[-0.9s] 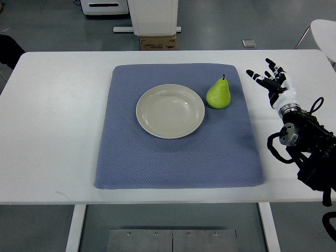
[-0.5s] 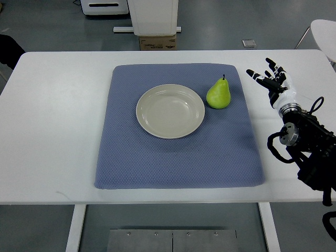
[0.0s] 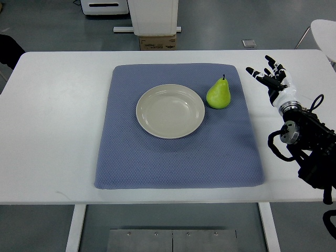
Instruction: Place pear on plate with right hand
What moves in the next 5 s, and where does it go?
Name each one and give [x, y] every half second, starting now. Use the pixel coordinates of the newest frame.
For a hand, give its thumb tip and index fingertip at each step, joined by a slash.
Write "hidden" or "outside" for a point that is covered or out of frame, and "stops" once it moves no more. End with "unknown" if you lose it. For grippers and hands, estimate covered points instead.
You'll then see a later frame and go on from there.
green pear: [218, 95] [218, 95] [218, 95] [218, 95] [218, 95] [218, 95] [218, 95] [218, 95] [217, 91] [204, 74] [180, 66]
right robot hand: [247, 69]/[266, 56] [245, 69]/[264, 56] [232, 71]/[248, 52] [219, 74]/[233, 48] [209, 86]/[221, 57] [204, 98]/[213, 67] [206, 102]/[216, 72] [208, 106]/[219, 78] [208, 104]/[220, 78] [196, 88]/[209, 62] [172, 82]/[185, 53]

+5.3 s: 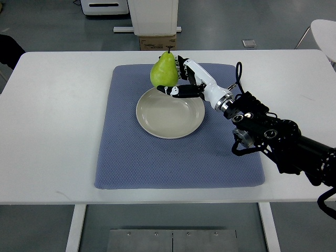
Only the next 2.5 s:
green pear: [164, 71] [166, 85] [167, 99] [166, 105] [164, 109] [164, 109]
right robot hand: [158, 88]/[169, 58] [159, 101]/[169, 71] [161, 115]/[170, 84] [162, 121]/[165, 87] [163, 122]/[161, 87] [187, 109]/[188, 74]

